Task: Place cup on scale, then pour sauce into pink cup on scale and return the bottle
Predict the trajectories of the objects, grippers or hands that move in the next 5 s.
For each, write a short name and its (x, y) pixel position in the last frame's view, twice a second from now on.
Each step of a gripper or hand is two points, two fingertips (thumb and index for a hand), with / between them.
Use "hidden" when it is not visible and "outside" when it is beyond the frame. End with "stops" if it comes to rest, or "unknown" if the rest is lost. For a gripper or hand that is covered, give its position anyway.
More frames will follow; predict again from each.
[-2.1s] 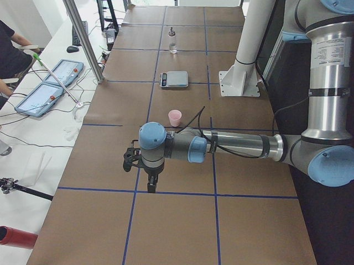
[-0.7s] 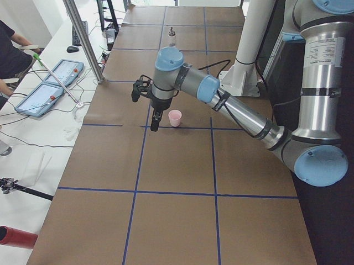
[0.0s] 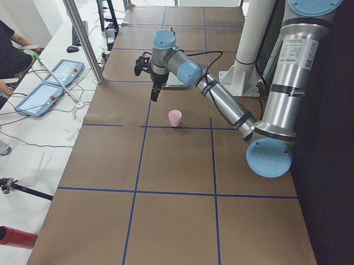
pink cup: (175, 118) (175, 118) (175, 118) (175, 118) (175, 118) (175, 116) (175, 111) (174, 92) (174, 80) (175, 71) (176, 72)
robot's left gripper: (155, 101)/(160, 87) (167, 110)/(167, 97) (173, 122)/(171, 110) (176, 126)/(173, 114) (178, 126)/(176, 115) (177, 124)/(176, 119) (177, 118)/(177, 117) (177, 98)/(177, 98) (174, 79)/(174, 78) (179, 75)/(179, 74) (180, 75)/(180, 74)

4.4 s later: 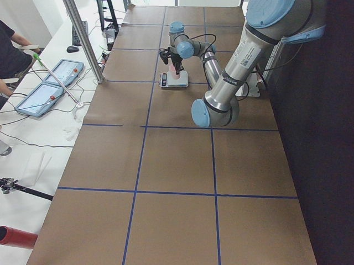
robot's left gripper: (179, 75)/(178, 74) (180, 75)/(180, 74) (179, 76)/(178, 75) (181, 74)/(177, 69) (185, 71)/(180, 62) (185, 74)/(181, 63) (170, 81)/(169, 70) (156, 102)/(160, 90) (152, 127)/(160, 116) (150, 143)/(159, 131) (148, 151)/(157, 138)
robot's right gripper: outside outside outside outside outside (178, 3)/outside (183, 11)/(185, 8) (186, 29)/(188, 24) (183, 38)/(183, 33) (181, 42)/(181, 37) (181, 46)/(180, 40)

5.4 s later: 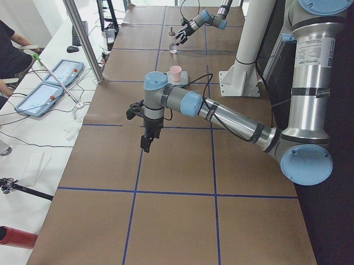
clear glass sauce bottle: (173, 42) (173, 42) (173, 42) (173, 42) (173, 42) (173, 42) (171, 40) (170, 39) (168, 37) (165, 33) (161, 29)
robot's left gripper: (147, 152)/(157, 139) (147, 152)/(156, 139) (146, 152)/(156, 139) (145, 151)/(155, 138) (145, 150)/(154, 137) (144, 150)/(154, 137) (144, 150)/(153, 137) (143, 149)/(152, 136) (142, 147)/(151, 134) (142, 149)/(151, 136) (145, 166)/(158, 153)
robot's right gripper: (178, 46)/(177, 40) (176, 45)/(175, 39) (176, 46)/(175, 40) (175, 48)/(175, 42) (175, 49)/(174, 43) (174, 49)/(174, 42) (173, 48)/(172, 42) (171, 48)/(171, 42) (167, 42)/(167, 37) (162, 37)/(161, 32) (159, 34)/(158, 28)

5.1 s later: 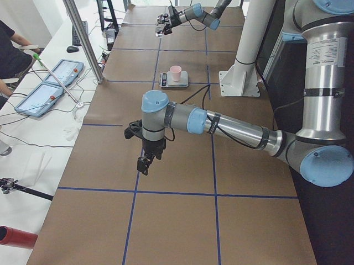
clear glass sauce bottle: (160, 28) (164, 33) (168, 39) (169, 42) (169, 45) (169, 46) (169, 46) (168, 45) stops
robot's left gripper: (145, 172)/(158, 158) (143, 183)/(156, 168) (143, 179)/(155, 164) (138, 180)/(151, 165) (138, 181)/(151, 166) (138, 182)/(151, 167) (137, 182)/(150, 166) (136, 181)/(149, 166) (136, 180)/(148, 165) stops
robot's right gripper: (159, 34)/(157, 27) (164, 39)/(162, 30) (168, 45)/(167, 36) (168, 50)/(167, 41) (167, 50)/(166, 41) (166, 48)/(165, 40) (165, 49)/(164, 42) (165, 47)/(164, 41) (164, 45)/(164, 39) (164, 42)/(164, 38) (165, 41)/(164, 36)

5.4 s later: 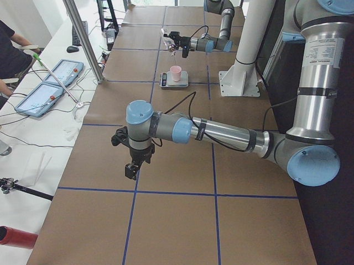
clear glass sauce bottle: (169, 42) (169, 43) (169, 41) (169, 39) (169, 37) (168, 34) (167, 32) (168, 35) (170, 37) stops
robot's left gripper: (135, 178)/(148, 163) (134, 177)/(147, 162) (133, 175)/(147, 161) (133, 174)/(146, 159) (133, 172)/(146, 158) (133, 171)/(147, 156) (133, 169)/(147, 155) stops

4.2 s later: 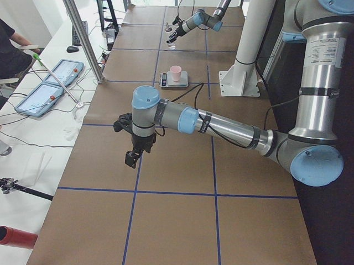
person's hand: outside outside outside outside outside (4, 20)/(6, 15) (17, 43)/(19, 41) (29, 66)/(32, 66) (28, 68)/(31, 68) (26, 71)/(29, 71) (25, 72)/(28, 73)
robot's right gripper: (169, 43)/(171, 39) (168, 43)/(170, 38) (168, 43)/(170, 39) (168, 44)/(171, 40) (169, 45)/(171, 41) (169, 45)/(171, 40) (170, 46)/(173, 39) (173, 47)/(176, 41) (184, 46)/(187, 39) (192, 38)/(195, 31) (188, 17)/(190, 10)

